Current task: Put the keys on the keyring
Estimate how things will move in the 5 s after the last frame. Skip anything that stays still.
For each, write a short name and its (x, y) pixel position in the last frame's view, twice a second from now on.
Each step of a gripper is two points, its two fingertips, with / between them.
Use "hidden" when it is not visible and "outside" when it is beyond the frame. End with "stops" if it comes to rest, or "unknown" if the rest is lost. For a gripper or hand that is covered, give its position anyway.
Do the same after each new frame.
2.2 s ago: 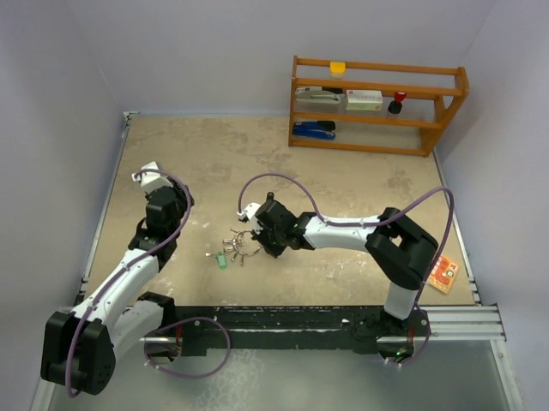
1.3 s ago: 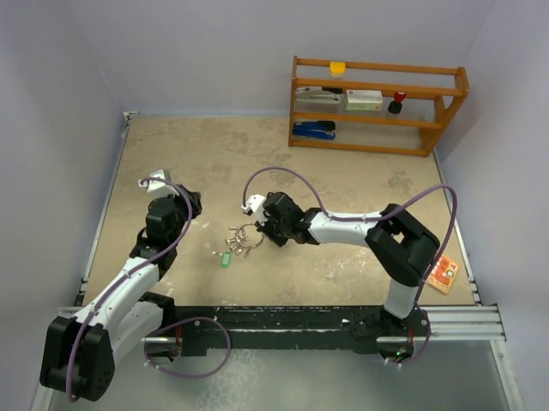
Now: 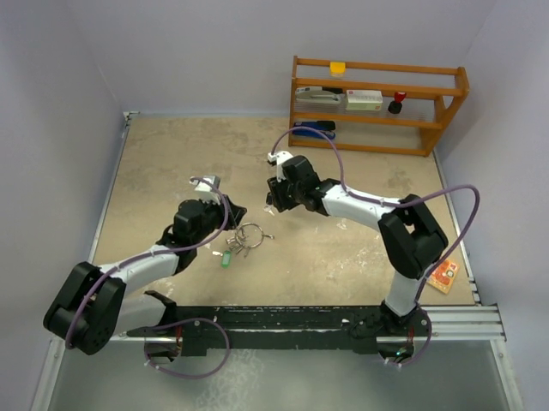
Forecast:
robot's right gripper: (274, 203)/(283, 199) (256, 202)/(266, 199) (263, 209)/(273, 208) (262, 207)/(271, 207) (266, 206)/(270, 205) (271, 203)/(273, 203) (273, 198)/(280, 197) (270, 198)/(275, 197) (274, 201)/(278, 199) stops

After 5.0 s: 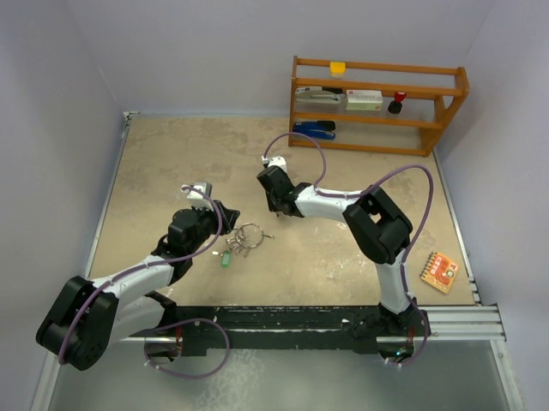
key with green tag: (224, 258) (224, 258) (224, 258) (224, 258) (224, 258) (224, 258) (224, 258) (227, 256) (236, 250) stops
key with black tag: (277, 211) (282, 213) (295, 206) (293, 227) (292, 249) (292, 254) (292, 254) (292, 257) (292, 257) (288, 251) (280, 236)
robot's left gripper: (230, 210)/(238, 211) (231, 211)/(239, 212) (236, 210)/(243, 211) (254, 221)/(261, 224) (258, 229)/(266, 233) (251, 223)/(259, 226) (262, 230)/(268, 236) (266, 230)/(270, 236) stops
robot's right gripper: (277, 201)/(277, 201) (284, 202)/(284, 202) (295, 198)/(295, 198) (291, 222)/(291, 222) (292, 248)/(292, 248) (292, 252)/(292, 252) (291, 254)/(291, 254) (293, 259)/(293, 259) (292, 258)/(292, 258) (291, 254)/(291, 254) (278, 236)/(278, 236)

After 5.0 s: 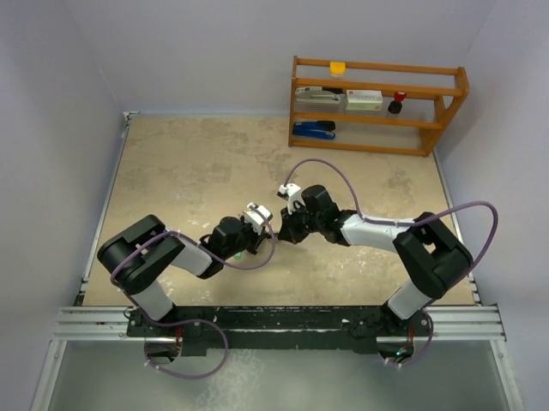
key with black tag: (280, 236) (277, 230) (285, 229) (303, 250) (304, 254) (297, 247) (288, 243) (279, 238) (276, 232) stops
robot's right gripper: (278, 236)/(278, 236) (276, 229)/(276, 229) (286, 225)/(286, 225) (306, 248)/(306, 248) (307, 257)/(307, 257) (299, 249)/(299, 249) (290, 244)/(290, 244) (279, 236)/(279, 236) (274, 232)/(274, 232) stops

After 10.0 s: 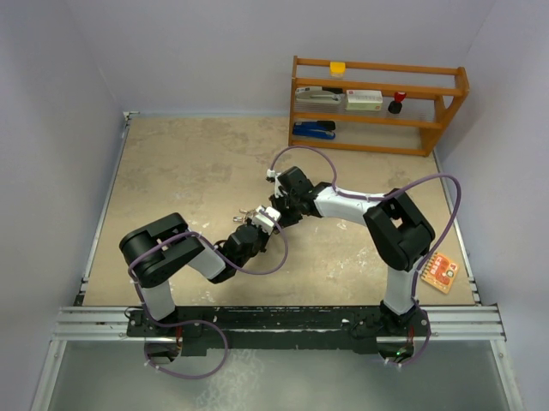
robot's right gripper: (275, 227)/(275, 227) (274, 225)/(274, 225) (274, 225)/(274, 225) (274, 224)/(274, 224) (275, 223)/(275, 223) (276, 222)/(276, 222) (277, 222)/(277, 222) (278, 222)/(278, 222) (280, 221)/(280, 221) (280, 220)/(280, 220) (282, 217)/(282, 217)

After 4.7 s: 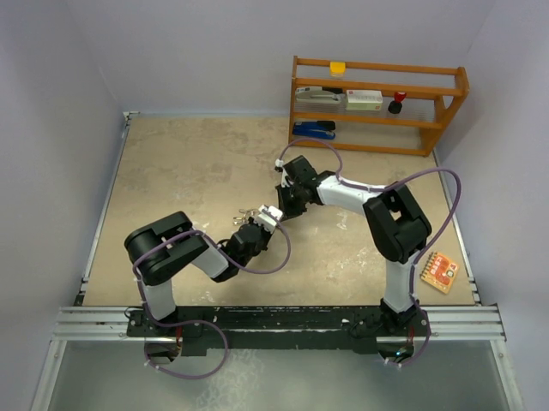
robot's right gripper: (281, 219)/(281, 219) (287, 211)/(287, 211) (290, 208)/(290, 208) (292, 204)/(297, 203) (285, 205)/(296, 204) (277, 210)/(289, 209) (277, 214)/(289, 213) (278, 216)/(288, 215) (279, 214)/(287, 214) (282, 214)/(286, 214) (285, 215)/(285, 215)

